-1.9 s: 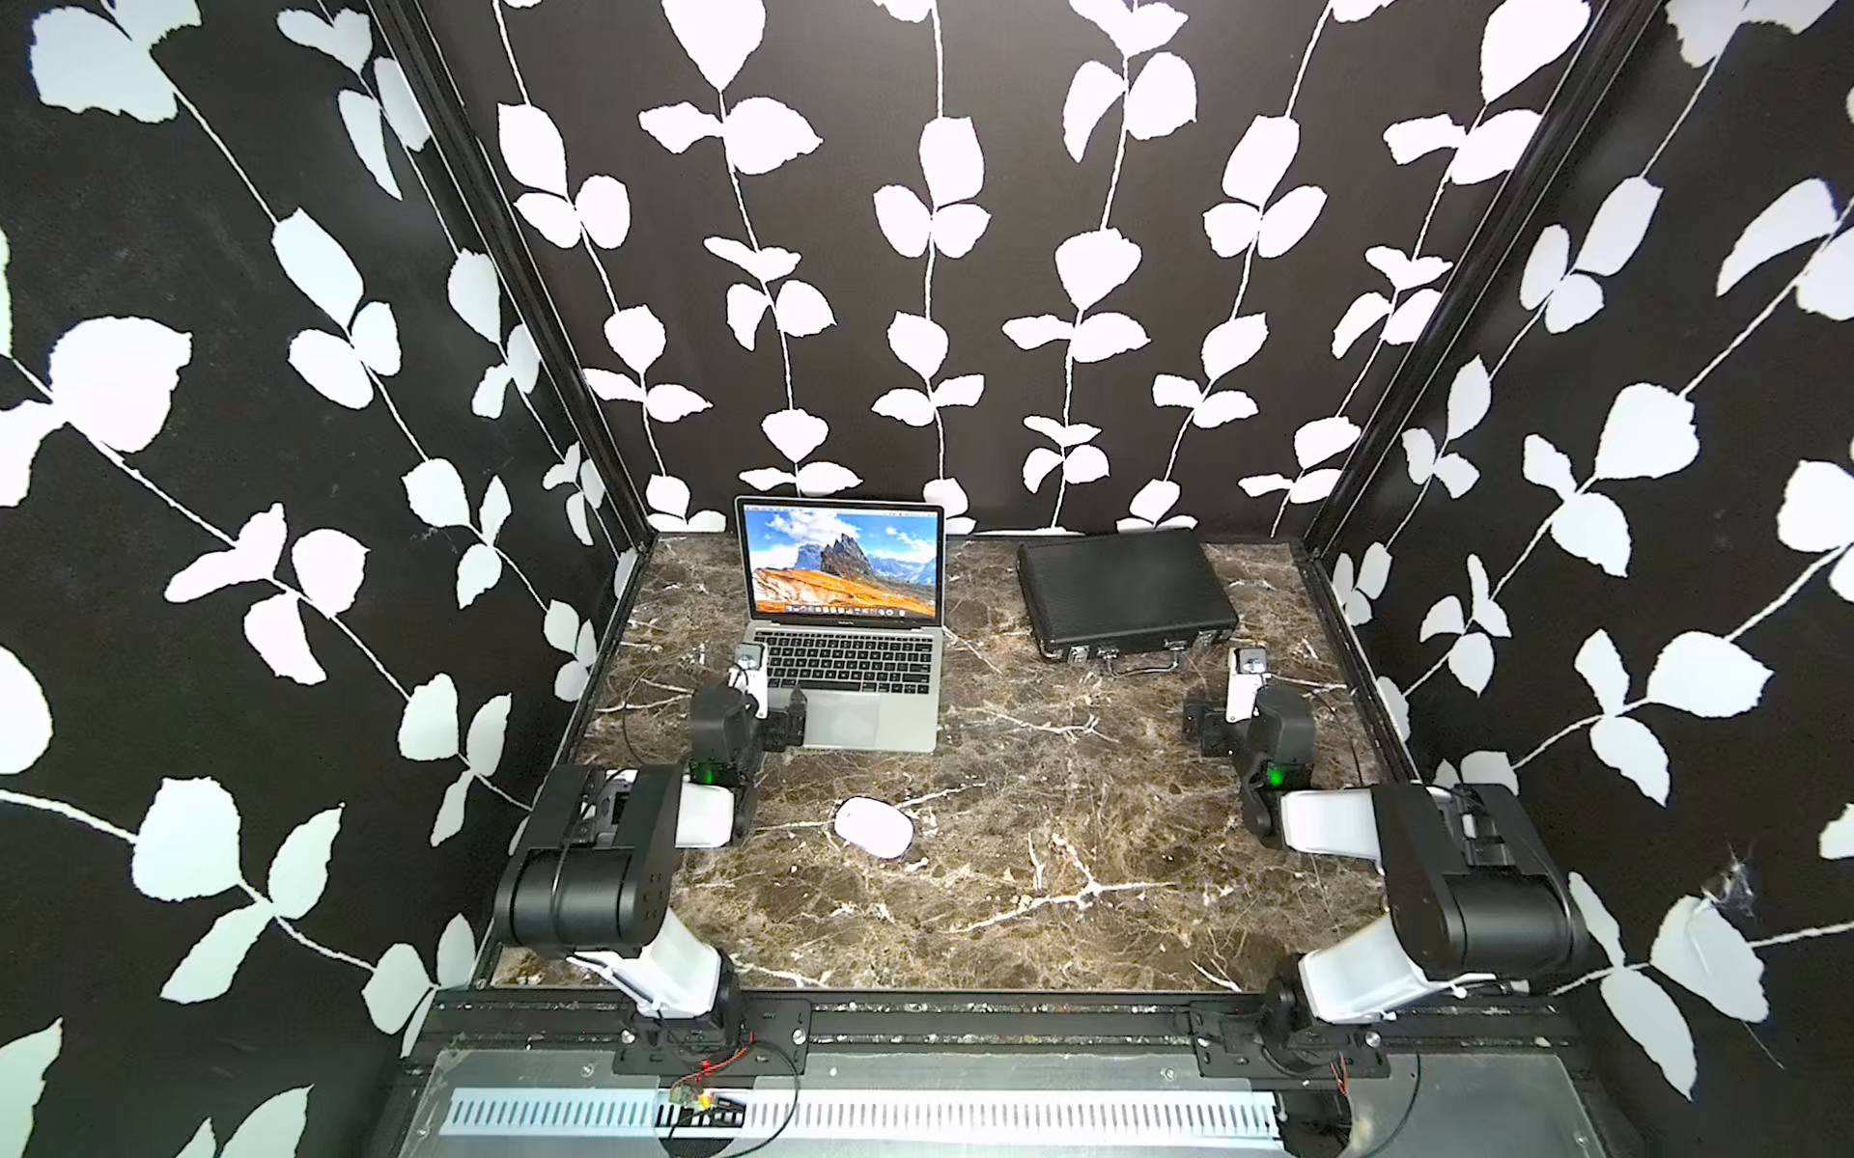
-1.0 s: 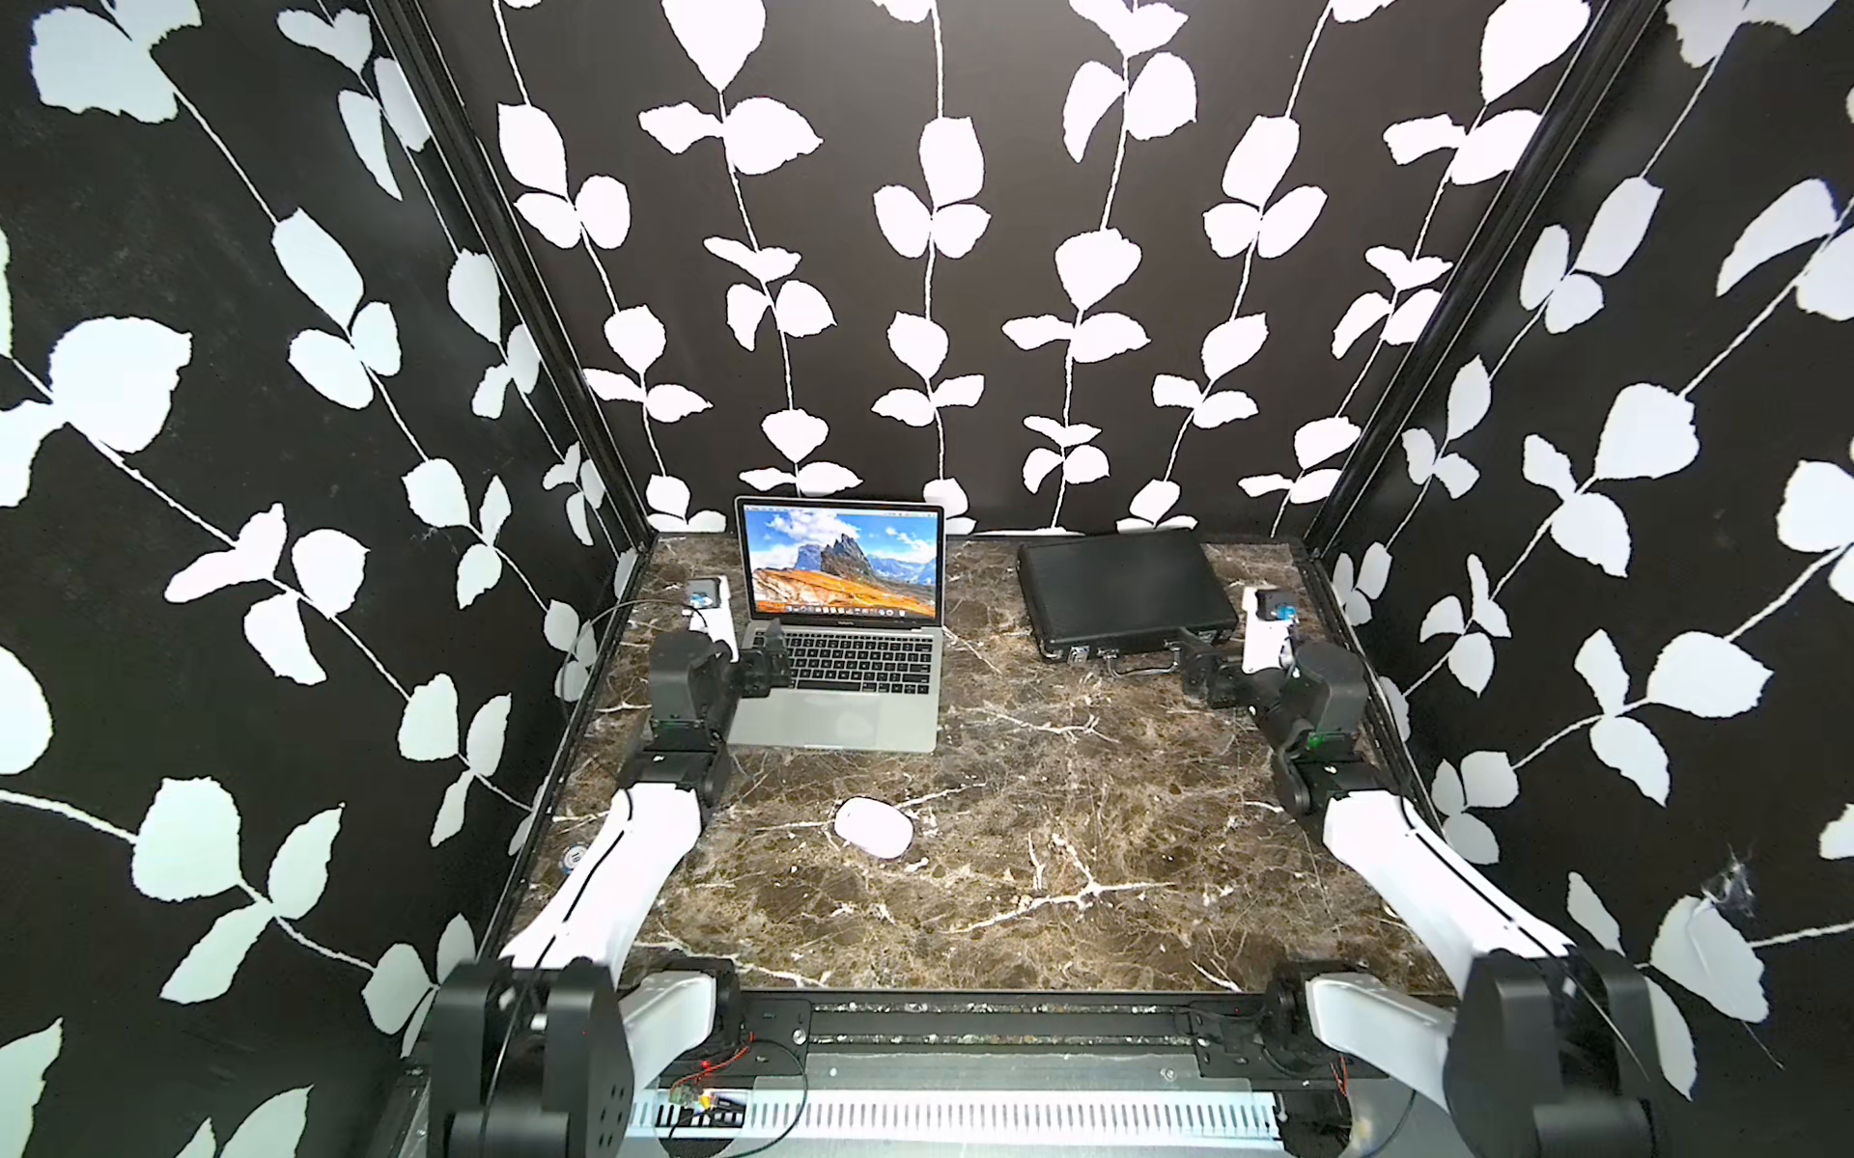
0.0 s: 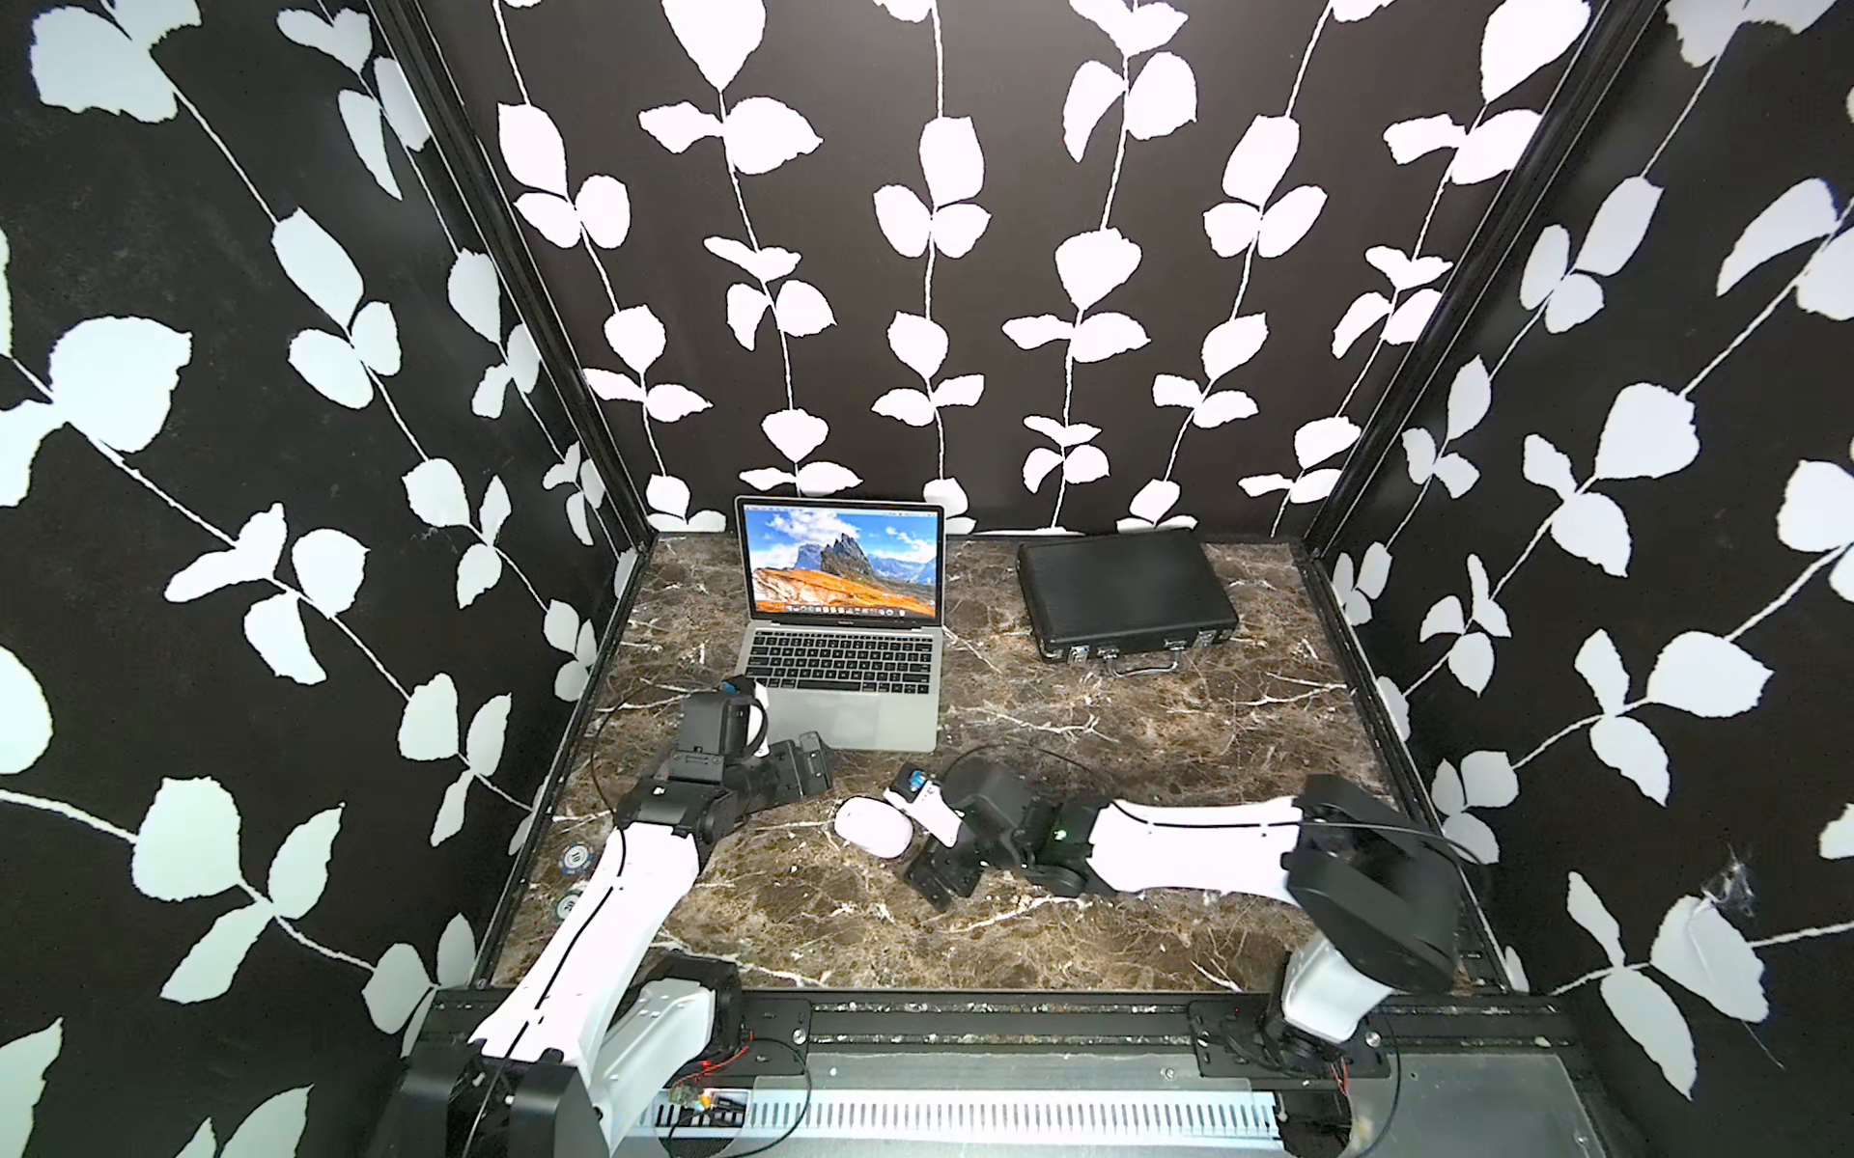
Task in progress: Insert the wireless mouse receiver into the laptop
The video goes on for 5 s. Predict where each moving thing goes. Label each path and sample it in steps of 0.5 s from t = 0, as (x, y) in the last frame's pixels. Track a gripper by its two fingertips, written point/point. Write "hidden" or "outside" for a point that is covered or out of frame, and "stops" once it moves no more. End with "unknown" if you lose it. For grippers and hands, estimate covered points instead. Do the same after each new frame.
white wireless mouse: (872, 828) (872, 828) (884, 806) (929, 726) (982, 706) (1015, 697) (1017, 702) (1017, 703) (1017, 701) (1018, 693) (1018, 660)
white mouse battery cover: (889, 834) hidden hidden (947, 734) (1001, 715) (1035, 706) (1037, 709) (1037, 709) (1037, 707) (1039, 697) (1041, 657)
left gripper: (831, 776)/(814, 735) (825, 778)/(810, 737) (828, 771)/(815, 731) (865, 740)/(859, 695) (945, 733)/(938, 653) (1003, 732)/(998, 642) (1017, 732)/(1017, 668) (1018, 723)/(1018, 681) (1021, 713)/(1021, 686) (1023, 703)/(1021, 681) (1023, 669)/(1020, 656)
right gripper: (907, 886)/(924, 840) (885, 870)/(904, 822) (884, 830)/(899, 795) (919, 754)/(935, 718) (978, 730)/(990, 705) (1014, 716)/(1023, 699) (1014, 718)/(1023, 701) (1014, 718)/(1023, 701) (1014, 717)/(1023, 699) (1028, 707)/(1037, 681) (1051, 693)/(1056, 656)

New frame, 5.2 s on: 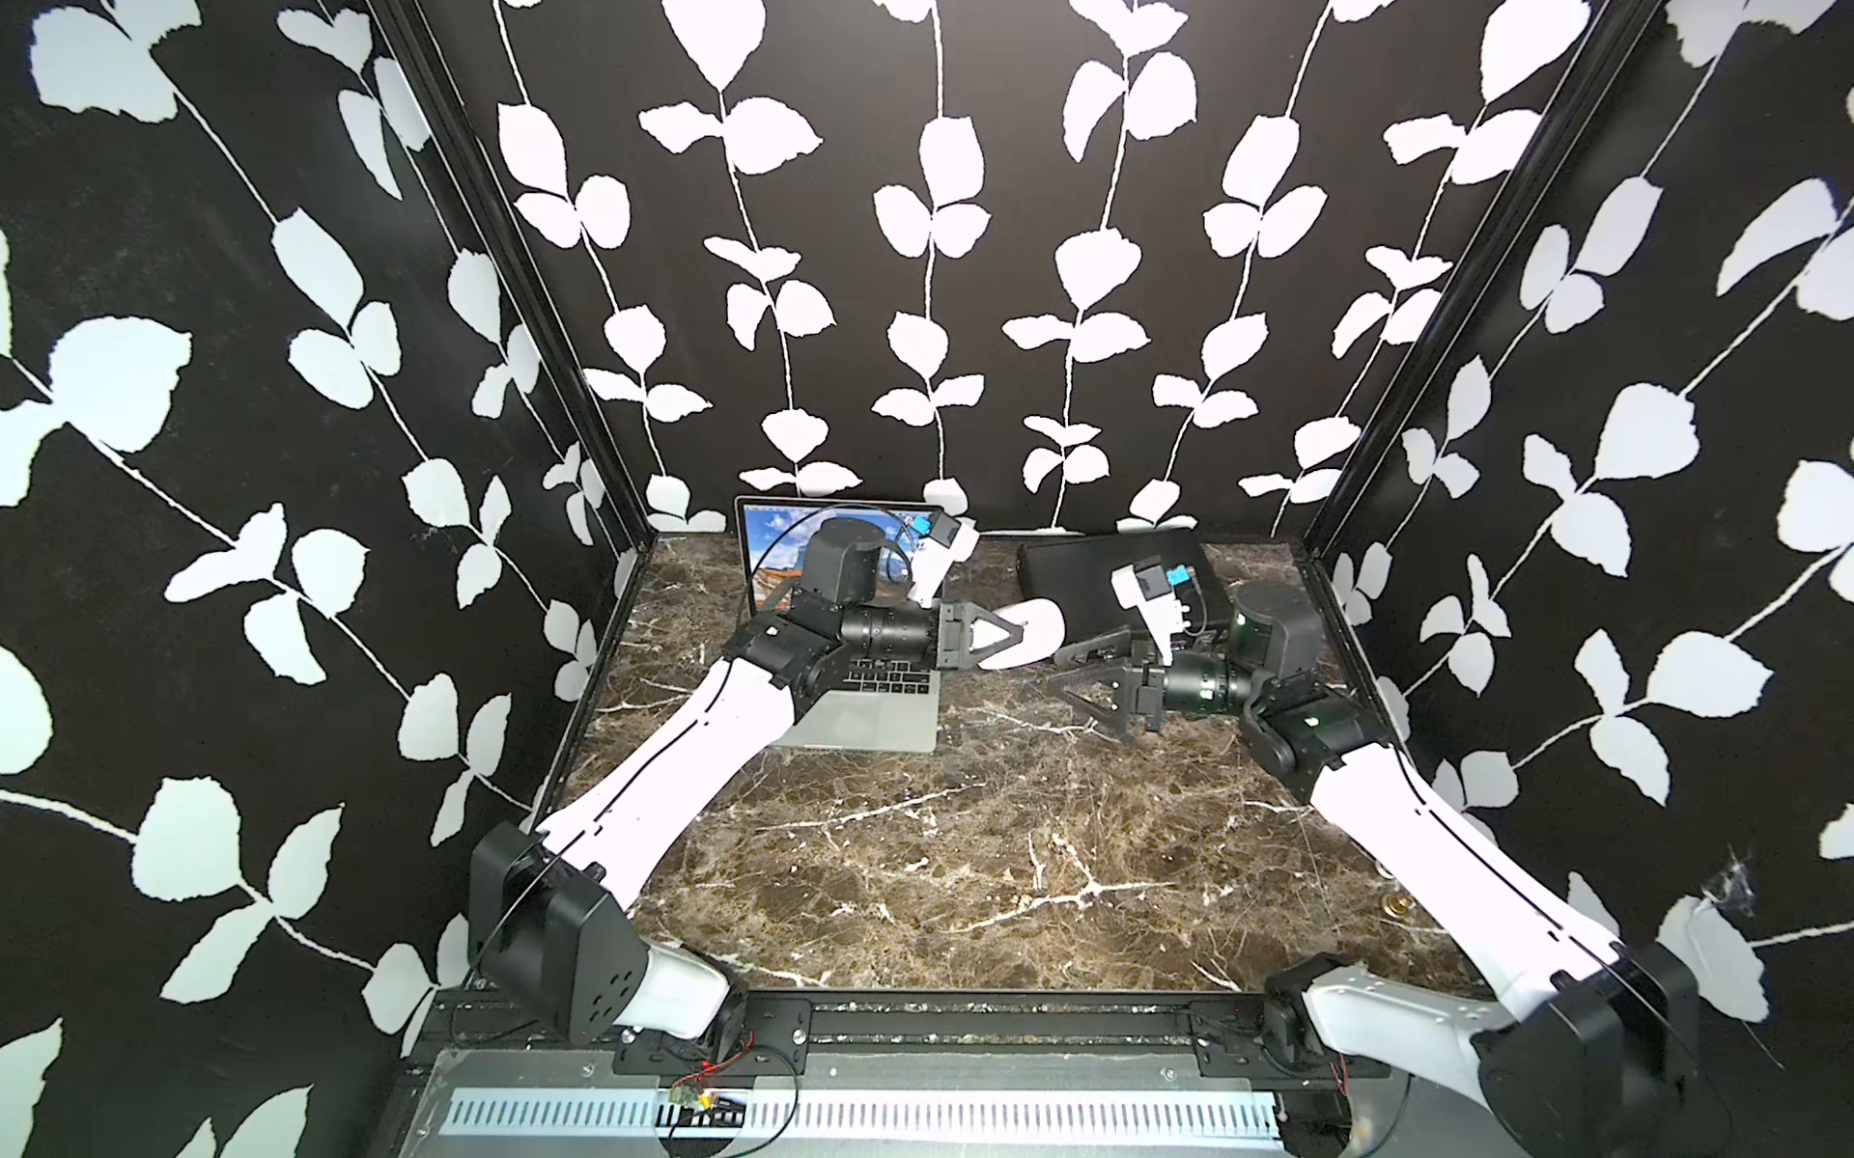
white wireless mouse: (1017, 634) (1031, 629) (1034, 636) (1034, 645) (1036, 650) (1032, 660) (1009, 690) (994, 700) (991, 689) (1002, 675) (1002, 669)
white mouse battery cover: (1040, 628) (1054, 623) (1057, 630) (1057, 639) (1061, 644) (1065, 665) (1083, 792) (1111, 888) (1139, 921) stops
left gripper: (1023, 640)/(1020, 628) (1035, 633)/(1032, 621) (1038, 640)/(1035, 627) (1039, 650)/(1037, 636) (1040, 654)/(1037, 641) (1033, 663)/(1030, 651) (1015, 693)/(1010, 681) (1002, 706)/(997, 691) (997, 701)/(994, 680) (1002, 689)/(1005, 657) (1002, 683)/(1005, 651)
right gripper: (1054, 692)/(1054, 654) (1038, 653)/(1050, 635) (1036, 653)/(1050, 637) (1039, 662)/(1051, 645) (1040, 669)/(1052, 653) (1045, 666)/(1055, 654) (1061, 699)/(1068, 686) (1054, 726)/(1061, 713) (1028, 730)/(1037, 718) stops

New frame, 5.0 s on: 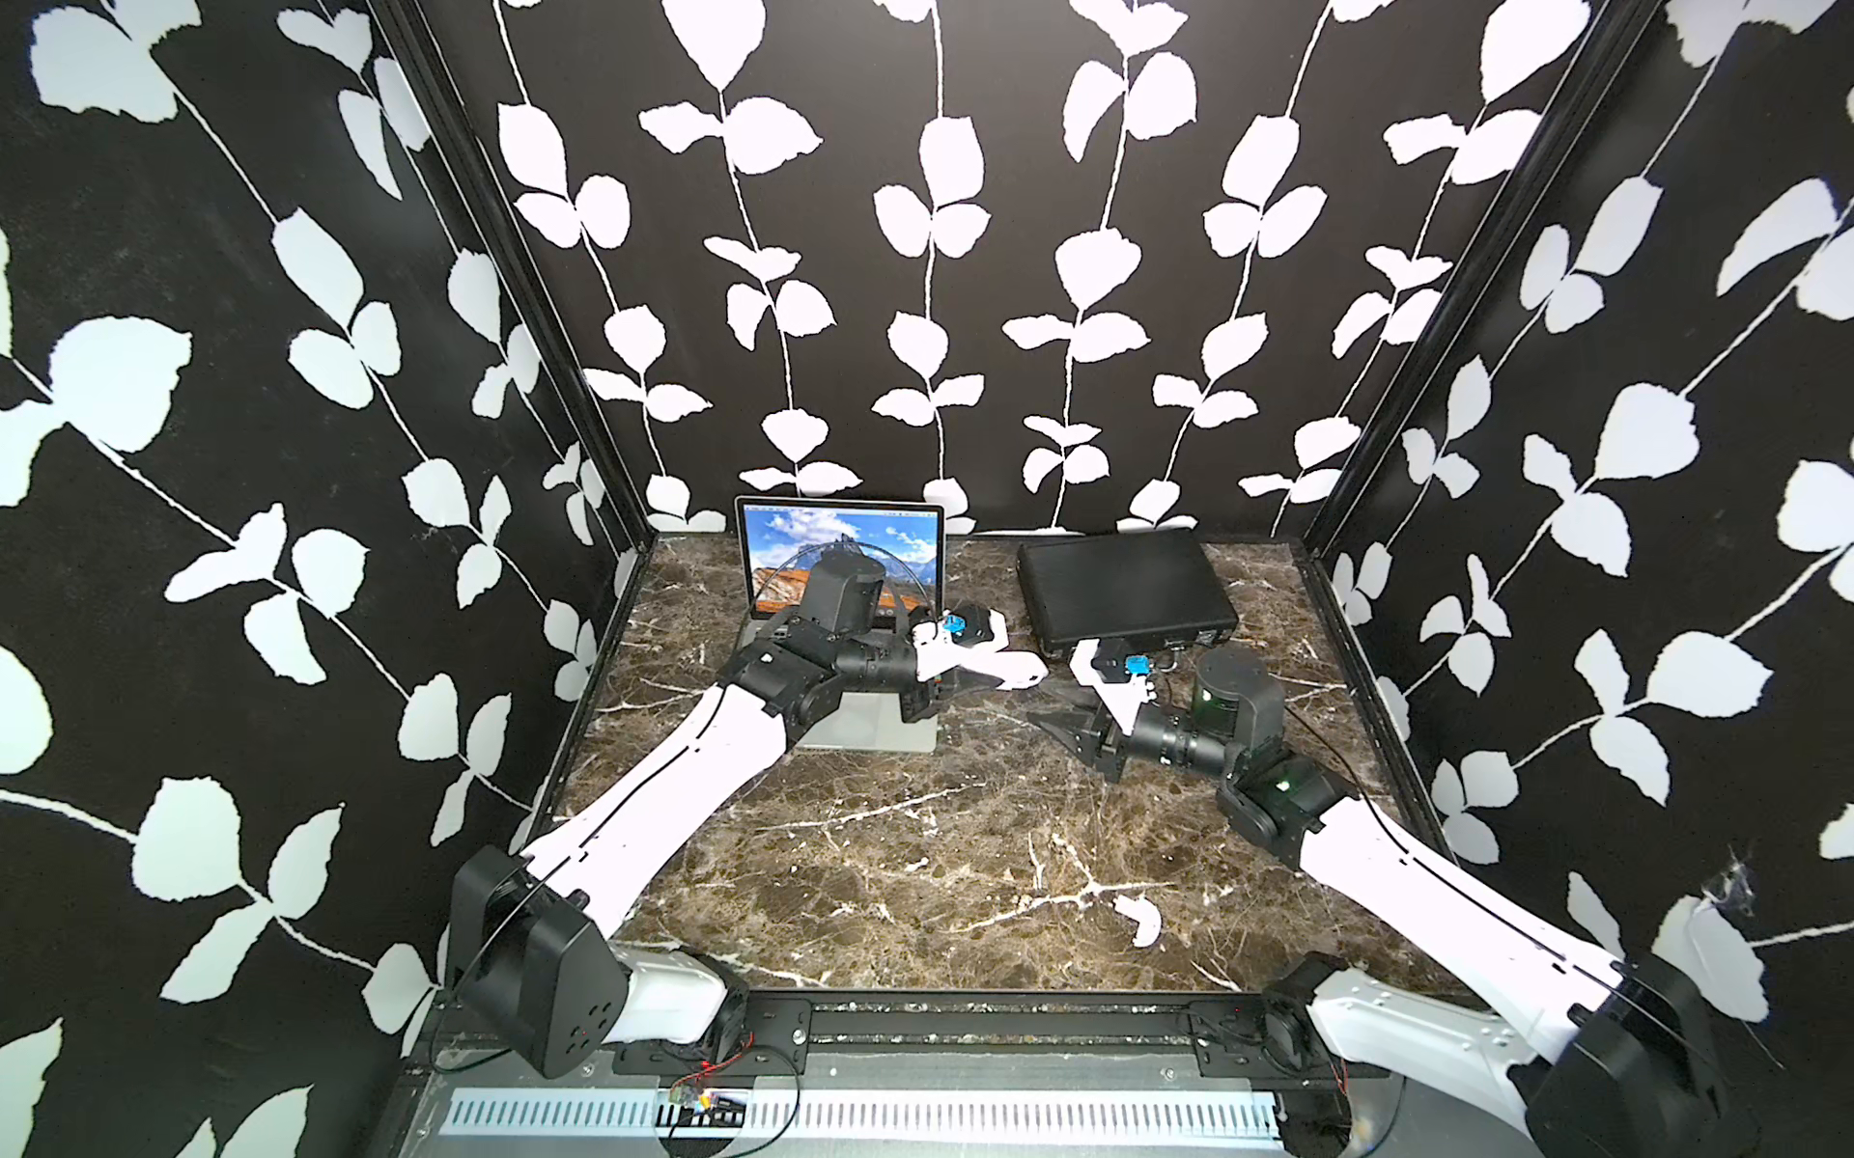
white wireless mouse: (1002, 669) (1007, 661) (1007, 659) (1005, 657) (1007, 660) (1009, 678) (1007, 714) (1019, 745) stops
left gripper: (1002, 683)/(1005, 651) (1007, 679)/(1010, 644) (1008, 676)/(1010, 641) (1008, 675)/(1008, 640) (1010, 676)/(1011, 643) (1012, 691)/(1015, 661) (1006, 723)/(1013, 697) (1015, 760)/(1025, 727) (1025, 771)/(1037, 733) stops
right gripper: (1025, 718)/(1034, 709) (1027, 713)/(1041, 688) (1026, 707)/(1041, 673) (1022, 702)/(1034, 671) (1022, 707)/(1035, 680) (1038, 727)/(1048, 707) (1067, 731)/(1075, 716) (1049, 740)/(1054, 722) (1030, 752)/(1031, 727) (1027, 750)/(1030, 730) (1041, 746)/(1045, 730)

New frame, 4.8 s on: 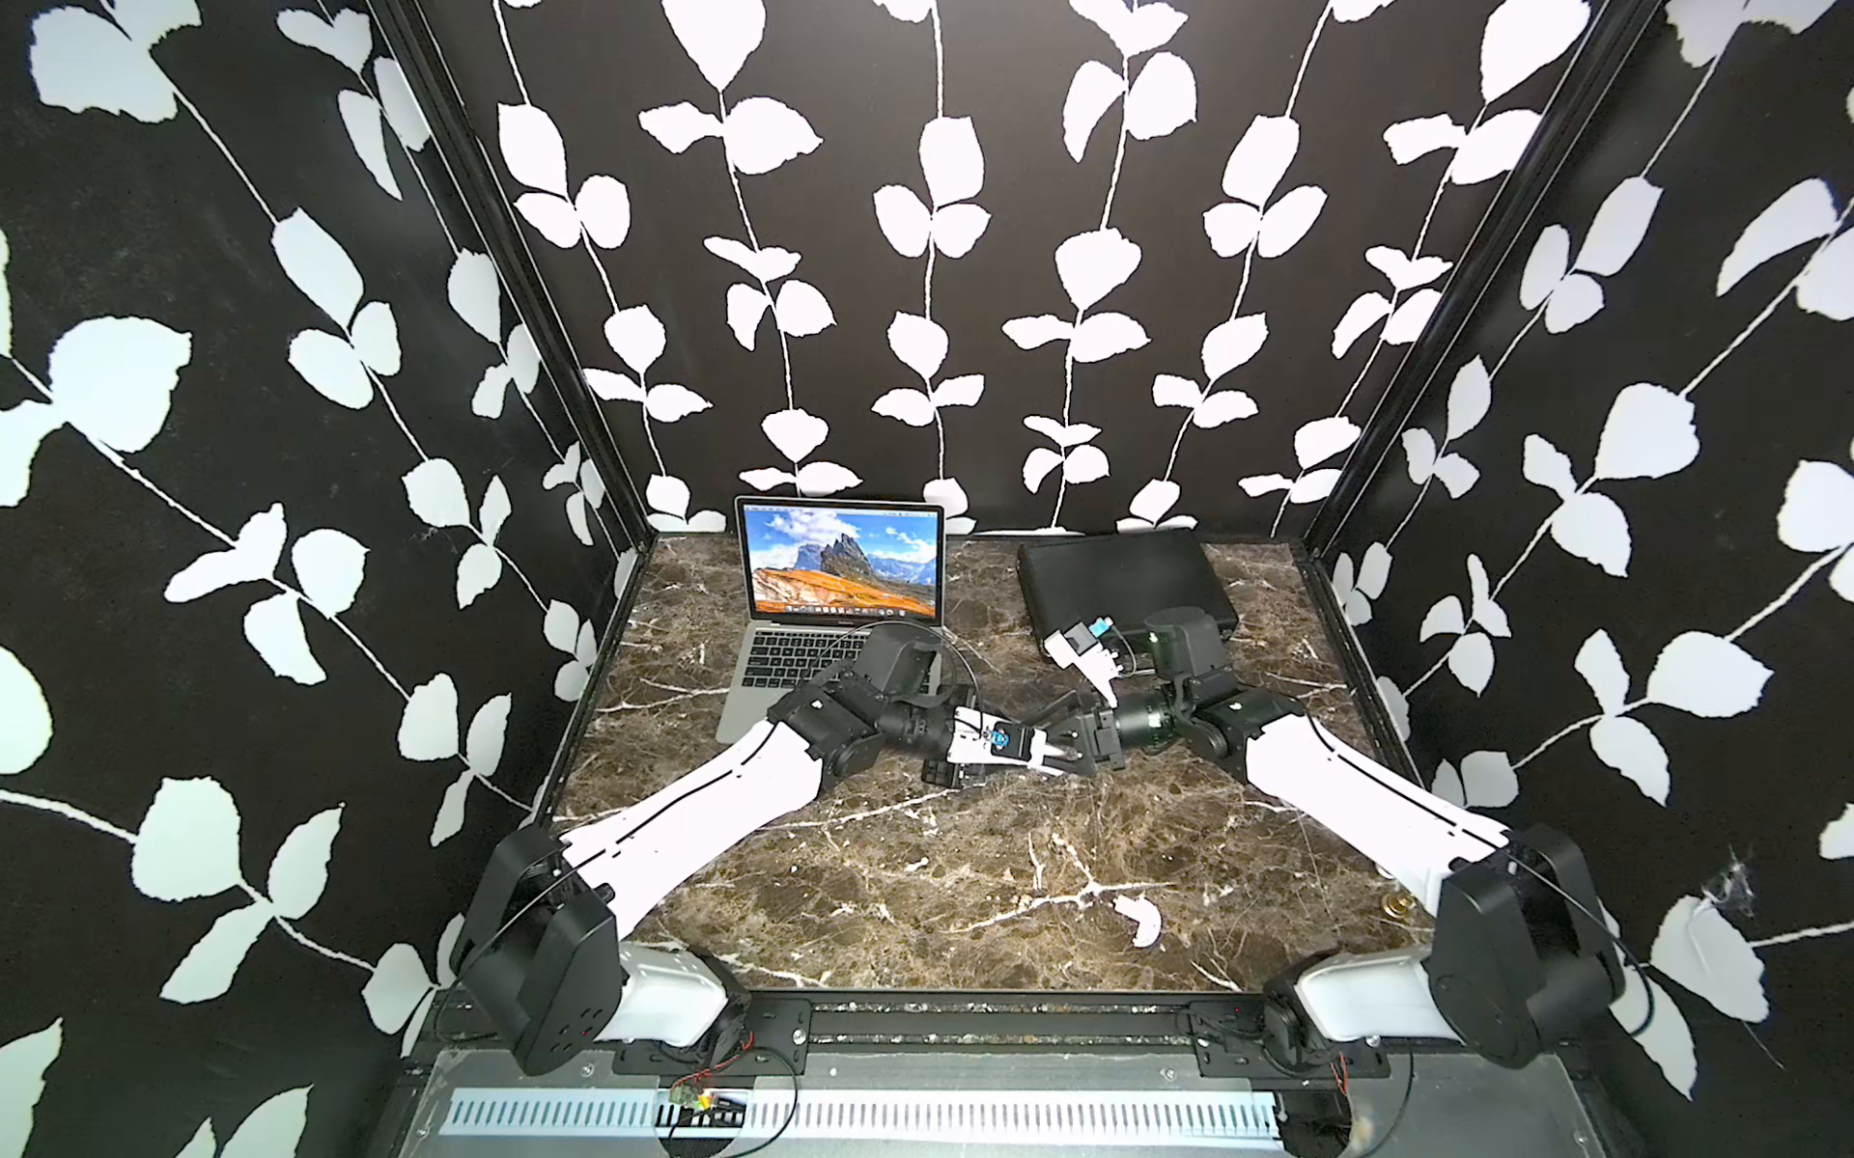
white wireless mouse: (1031, 753) (1015, 766) (995, 820) (969, 842) (940, 826) stops
left gripper: (1023, 773)/(1034, 735) (1011, 780)/(1023, 749) (994, 835)/(1007, 802) (955, 845)/(975, 811) (881, 806)/(915, 774) (850, 816)/(874, 786) (849, 792)/(874, 765) (853, 775)/(873, 756) (859, 768)/(870, 758) (886, 705)/(890, 696) (946, 623)/(945, 615)
right gripper: (1028, 756)/(1031, 735) (1060, 733)/(1066, 722) (1060, 732)/(1066, 723) (1051, 736)/(1057, 728) (1046, 736)/(1052, 727) (1054, 733)/(1060, 724) (1059, 732)/(1065, 724) (1060, 732)/(1066, 724) (1060, 735)/(1066, 726) (1056, 719)/(1061, 710) (1045, 682)/(1054, 672)

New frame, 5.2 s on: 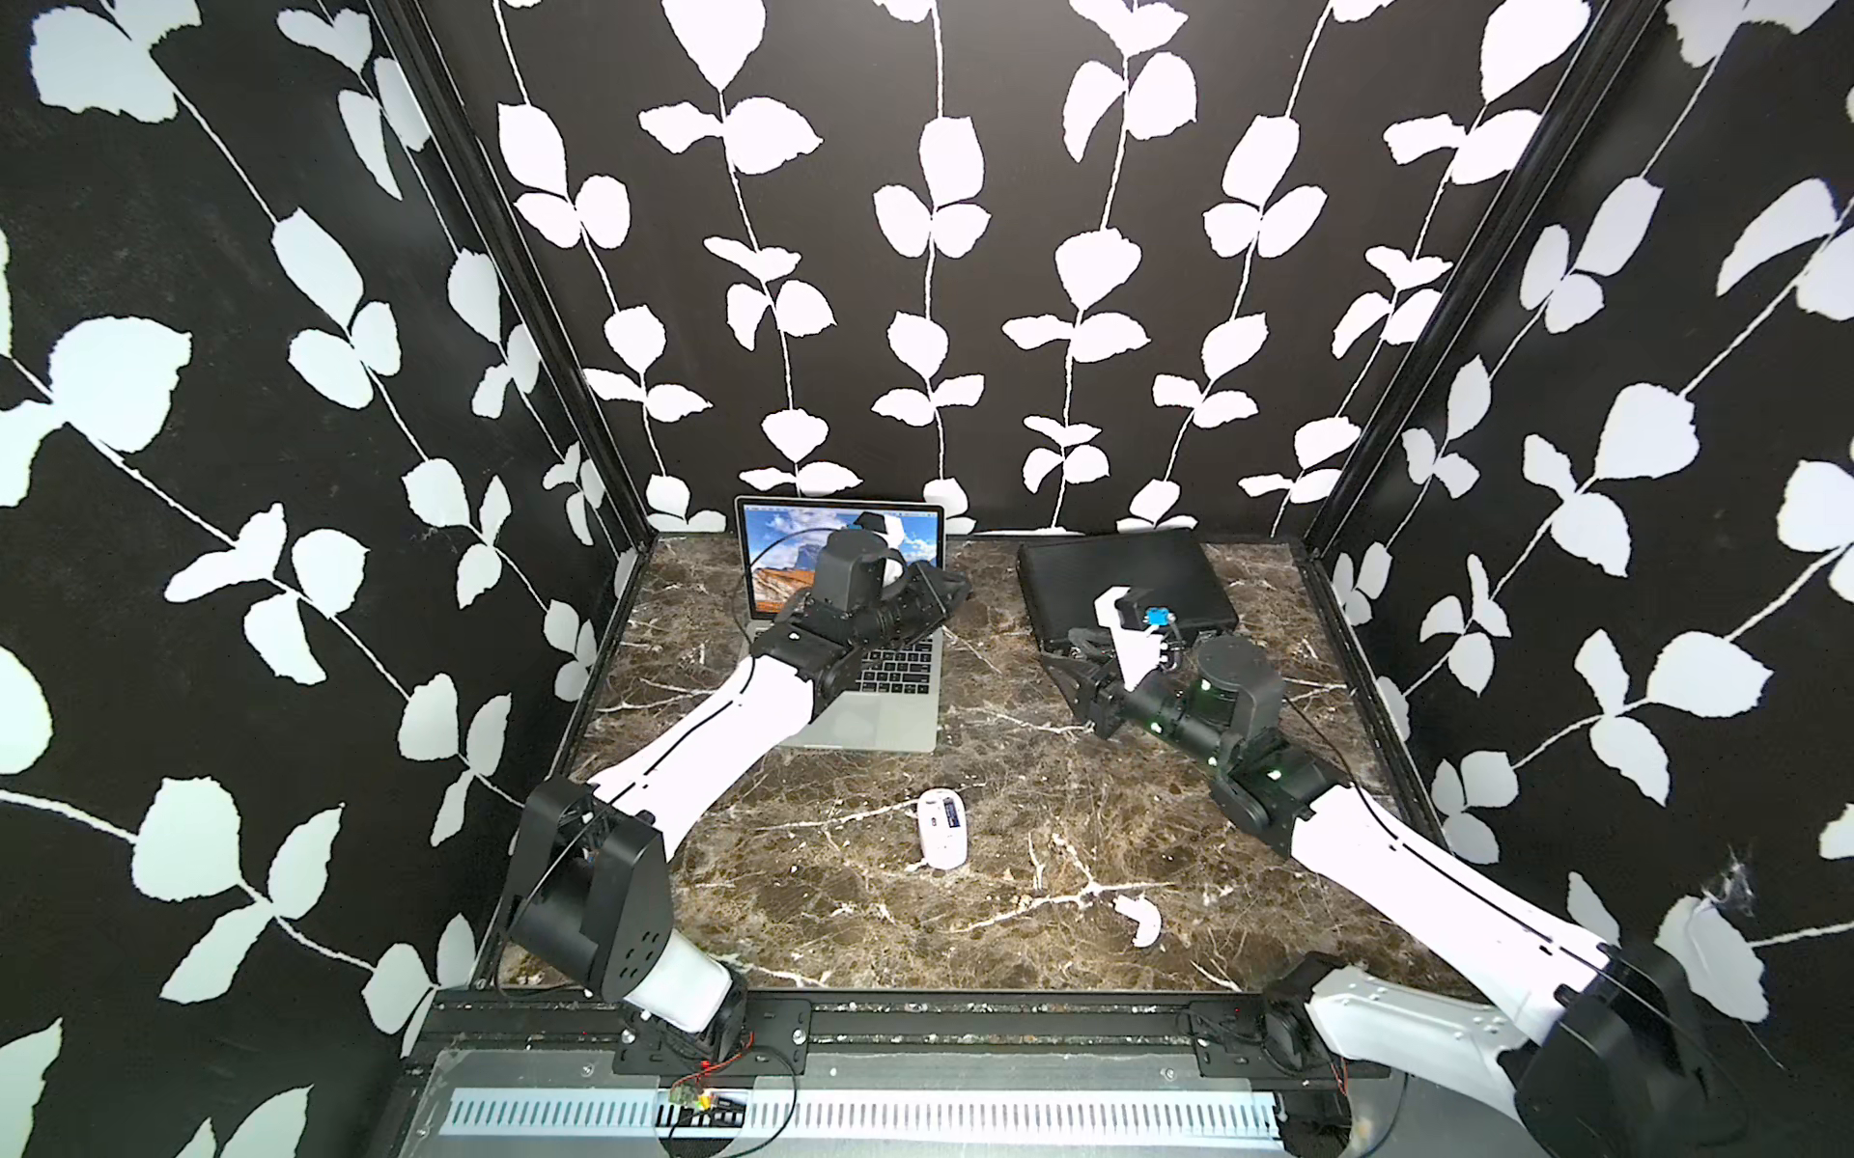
small black USB receiver: (973, 585) (1008, 579) (999, 593) (1025, 614) (1023, 695) (977, 716) (969, 718) stops
left gripper: (973, 591)/(970, 582) (1005, 582)/(1002, 573) (999, 582)/(997, 567) (982, 614)/(968, 576) (904, 721)/(898, 683) (846, 733)/(843, 695) (836, 736)/(834, 698) stops
right gripper: (1040, 666)/(1052, 654) (1014, 625)/(1028, 614) (999, 599)/(1005, 593) (1025, 617)/(1031, 611) (1023, 698)/(1025, 689) (977, 721)/(980, 713) (969, 724)/(972, 715) stops

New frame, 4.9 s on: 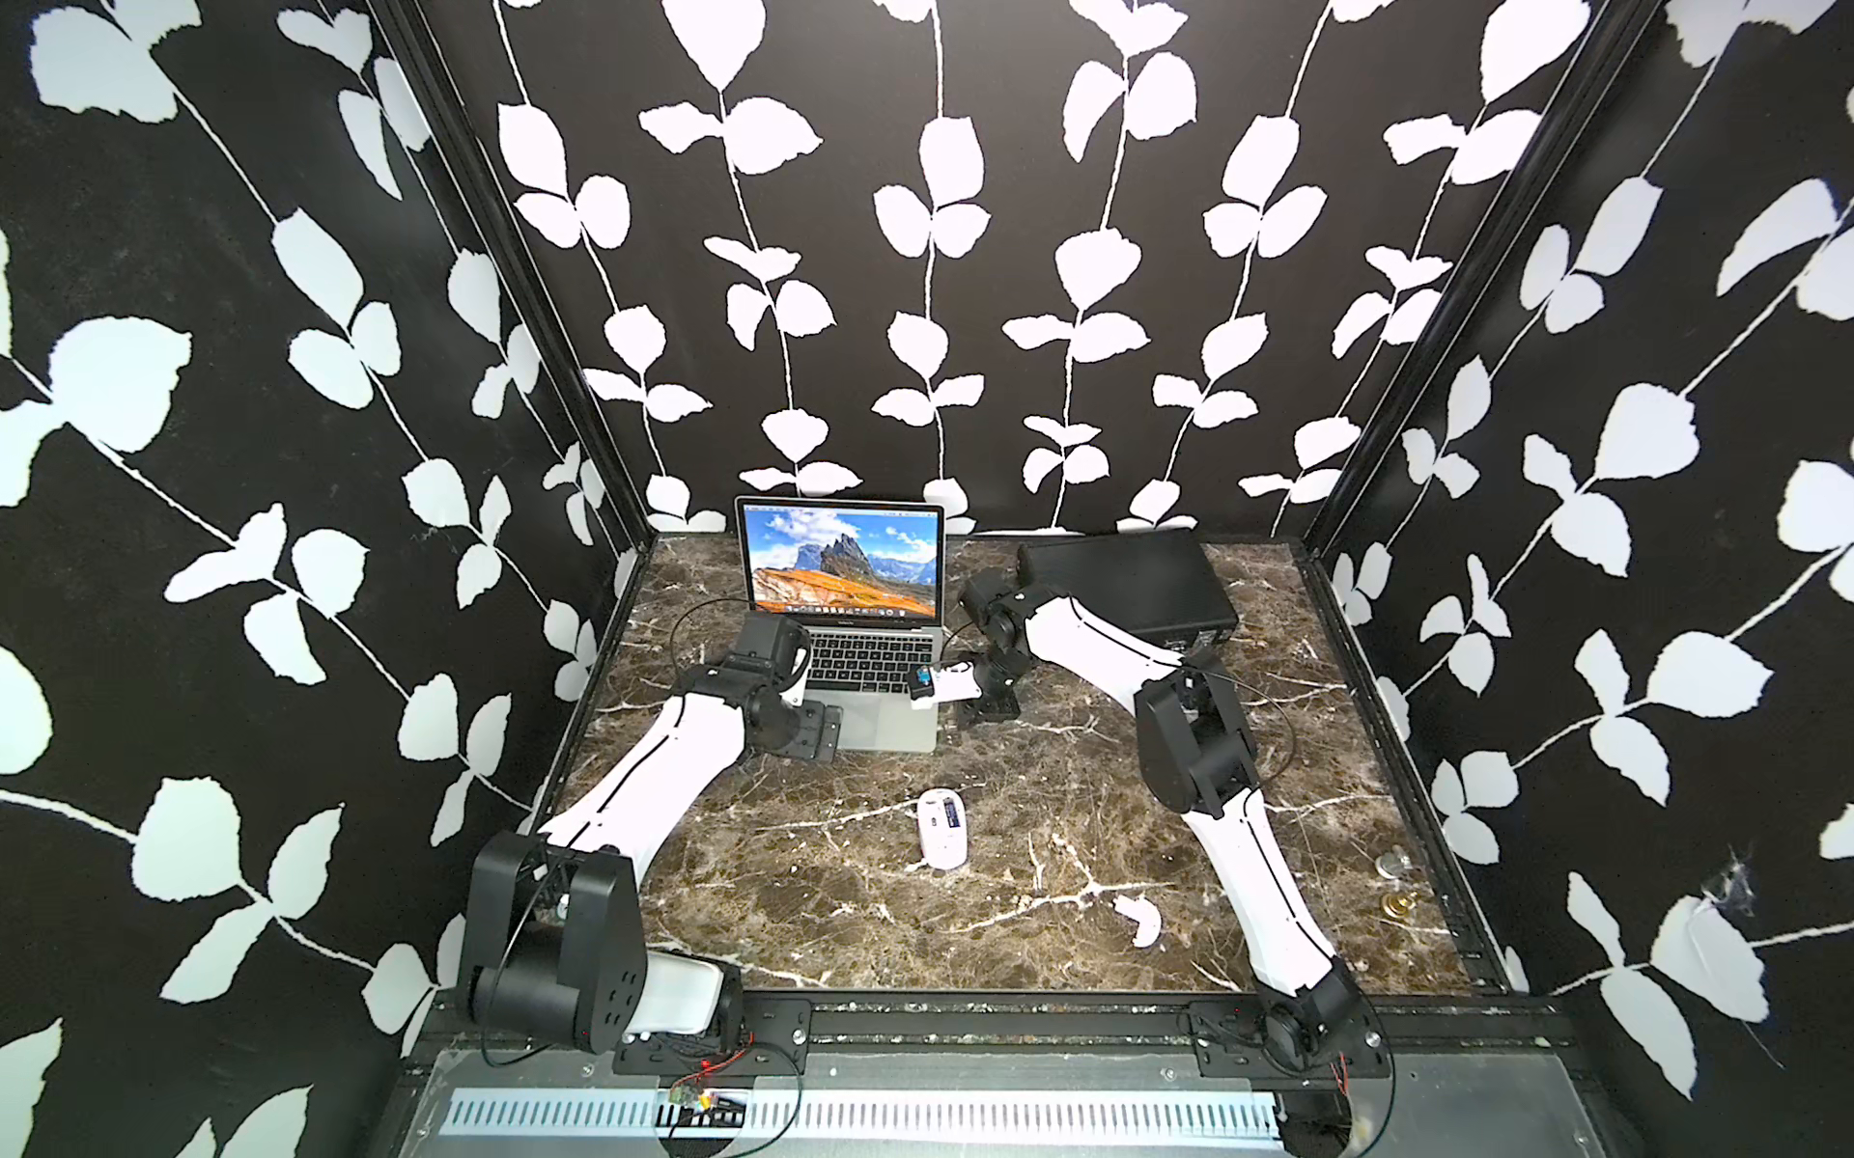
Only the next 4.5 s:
small black USB receiver: (956, 718) (964, 716) (963, 715) (958, 728) (956, 732) (956, 732) (962, 747) (970, 765) (985, 781) (987, 765)
left gripper: (837, 744)/(837, 709) (796, 692)/(796, 658) (782, 657)/(782, 625) (772, 640)/(769, 611) (783, 630)/(779, 601) (799, 624)/(794, 595) stops
right gripper: (956, 724)/(959, 715) (964, 722)/(967, 713) (963, 721)/(966, 712) (958, 734)/(961, 725) (956, 738)/(959, 730) (956, 738)/(959, 730) (962, 753)/(965, 744) (970, 770)/(973, 762) (985, 787)/(988, 778) (987, 771)/(990, 762)

